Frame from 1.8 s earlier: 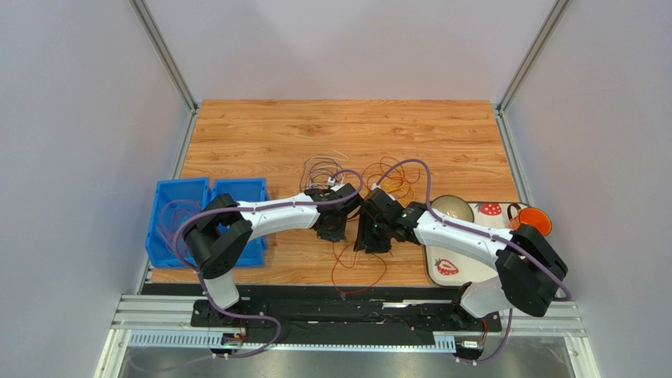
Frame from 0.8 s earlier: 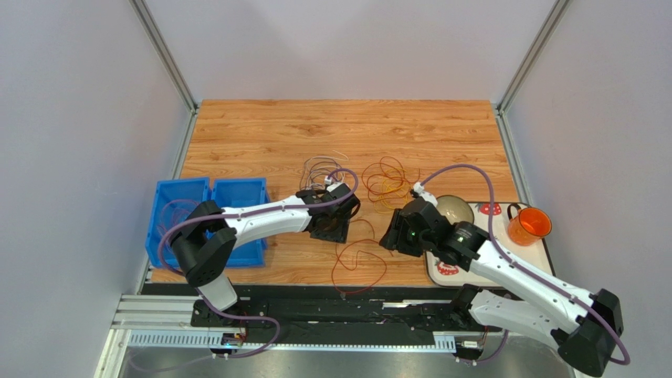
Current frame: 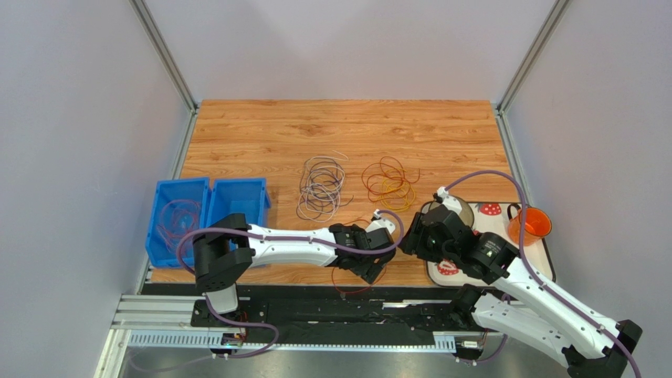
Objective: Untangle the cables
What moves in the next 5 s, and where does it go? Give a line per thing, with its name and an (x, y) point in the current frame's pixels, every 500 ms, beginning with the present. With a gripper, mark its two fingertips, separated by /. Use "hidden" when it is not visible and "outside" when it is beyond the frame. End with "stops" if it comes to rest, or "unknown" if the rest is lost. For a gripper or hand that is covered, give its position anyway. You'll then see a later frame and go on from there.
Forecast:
red cable: (358, 257) (358, 257) (361, 257) (365, 259) (362, 234) (308, 149) (259, 137) (203, 125) (177, 149) (154, 175) (153, 193)
robot's left gripper: (349, 257)/(371, 273) (356, 261)/(378, 278) (359, 266)/(380, 282) (371, 271)/(371, 271) (362, 224)/(362, 224) (302, 131)/(302, 131) (235, 109)/(235, 109) (135, 89)/(135, 89) (135, 121)/(135, 121) (117, 131)/(117, 131) (114, 155)/(114, 155)
robot's right gripper: (400, 244)/(415, 248) (401, 245)/(416, 248) (401, 245)/(415, 249) (401, 247)/(416, 250) (401, 244)/(416, 248) (399, 239)/(414, 243) (397, 239)/(412, 242) (394, 240)/(408, 242) (390, 241)/(404, 243) (389, 242)/(403, 245) (386, 245)/(400, 247)

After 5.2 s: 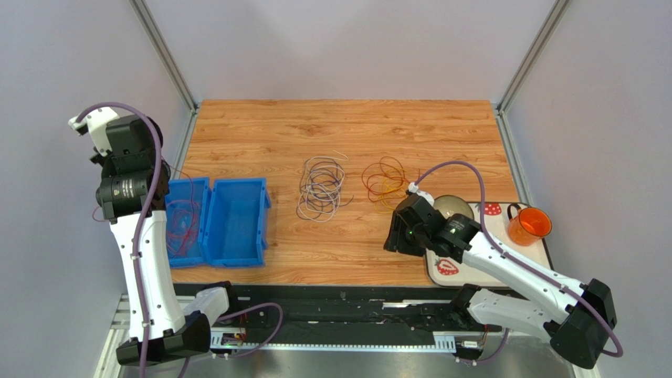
red cable: (156, 197) (170, 205) (175, 209) (179, 217) stops
robot's left gripper: (123, 171)/(123, 171) (149, 190)/(149, 190) (164, 205)/(164, 205) (167, 211)/(171, 206) (162, 216)/(179, 194) (167, 208)/(188, 185) (208, 184)/(233, 172) (257, 171)/(282, 169) (297, 164)/(321, 167) (329, 169)/(350, 174) (352, 172)/(370, 178)
robot's right gripper: (385, 246)/(399, 249) (382, 247)/(395, 249) (381, 245)/(393, 248) (378, 246)/(390, 248) (378, 246)/(390, 248) (376, 246)/(388, 248) (375, 245)/(388, 247) (378, 229)/(392, 231) (384, 214)/(397, 216) (393, 208)/(407, 212) (399, 215)/(412, 218)

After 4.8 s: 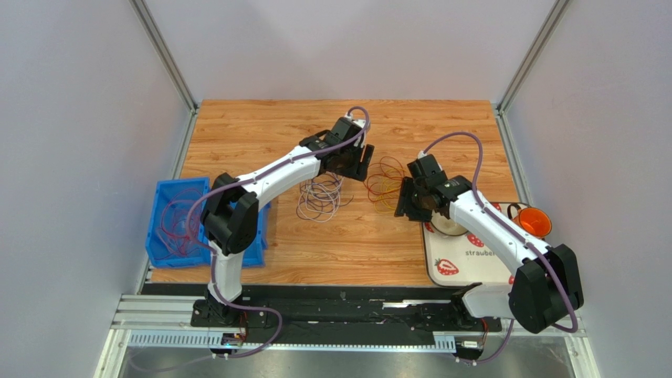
red cable: (386, 180) (386, 180) (386, 180) (387, 180) (388, 179) (393, 154) (377, 169) (364, 202) (368, 222) stops
robot's left gripper: (347, 171)/(366, 177) (358, 168)/(375, 174) (362, 168)/(378, 174) (369, 172)/(370, 173) (371, 169)/(371, 169) (380, 120)/(380, 120) (361, 116)/(361, 116) (358, 183)/(358, 183) (344, 220)/(353, 223) (346, 218)/(364, 228) (370, 192)/(388, 212)
robot's right gripper: (397, 214)/(410, 217) (399, 218)/(412, 221) (399, 218)/(412, 222) (400, 219)/(412, 222) (400, 220)/(413, 223) (402, 215)/(415, 219) (404, 211)/(417, 215) (404, 212)/(416, 217) (404, 221)/(416, 226) stops

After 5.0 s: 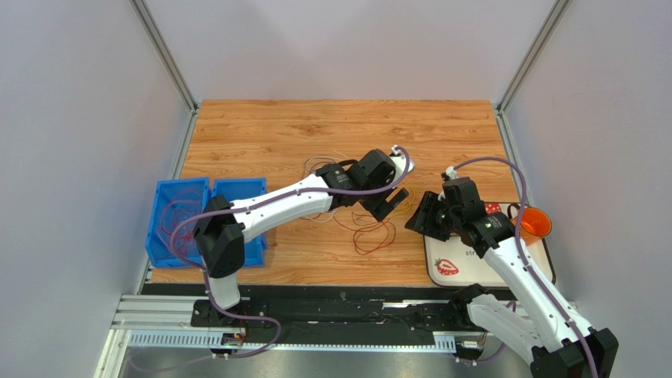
red cable: (369, 227) (369, 227) (369, 229) (369, 230) (369, 230) (369, 230) (370, 229) (369, 224) (362, 212) (360, 160) (314, 151)
robot's left gripper: (370, 192)/(388, 212) (367, 222)/(382, 241) (370, 240)/(381, 253) (369, 240)/(384, 255) (374, 241)/(389, 255) (377, 248)/(387, 257) (383, 252)/(383, 252) (386, 238)/(386, 238) (376, 221)/(376, 221) (367, 145)/(367, 145) (314, 137)/(314, 137)

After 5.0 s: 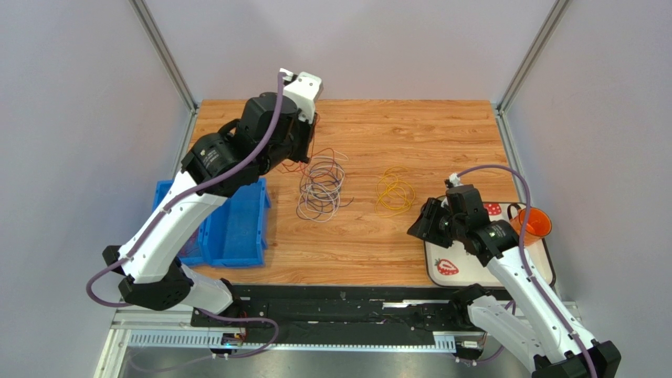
red cable: (310, 150) (238, 146) (210, 177) (191, 195) (183, 210) (182, 217) stops
robot's left gripper: (311, 136)/(311, 136) (239, 132)/(239, 132) (204, 148)/(204, 148) (178, 158)/(178, 158) (163, 189)/(163, 189) (172, 201)/(172, 201) (163, 208)/(189, 190) (179, 206)/(201, 191) (184, 224)/(198, 203) (188, 224)/(195, 207) (189, 213)/(189, 213)
robot's right gripper: (409, 231)/(421, 236) (408, 232)/(420, 236) (407, 232)/(419, 236) (407, 232)/(418, 237) (405, 234)/(416, 239) (404, 235)/(415, 239) (402, 237)/(413, 241) stops

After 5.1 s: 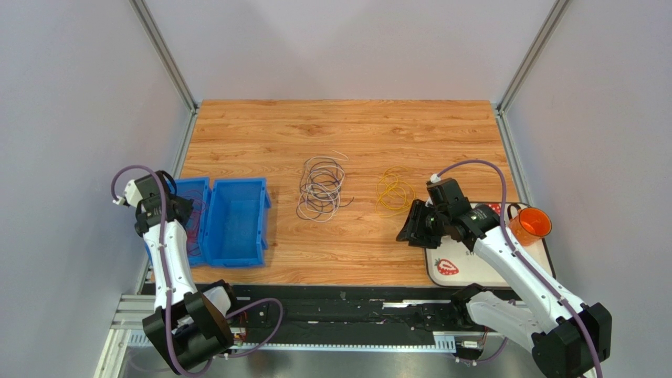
robot's left gripper: (186, 212)/(186, 212) (165, 212)/(165, 212) (162, 229)/(176, 201) (167, 183)/(188, 159) (220, 164)/(243, 153) (274, 165)/(298, 164) (318, 171)/(339, 177) (359, 179)/(376, 187) (382, 180)/(396, 188) (391, 189)/(397, 193) (392, 177)/(392, 177)
robot's right gripper: (398, 238)/(409, 242) (397, 238)/(408, 242) (397, 238)/(409, 242) (396, 236)/(407, 240) (394, 229)/(405, 233) (392, 228)/(403, 232) (397, 225)/(408, 229) (414, 217)/(426, 221) stops

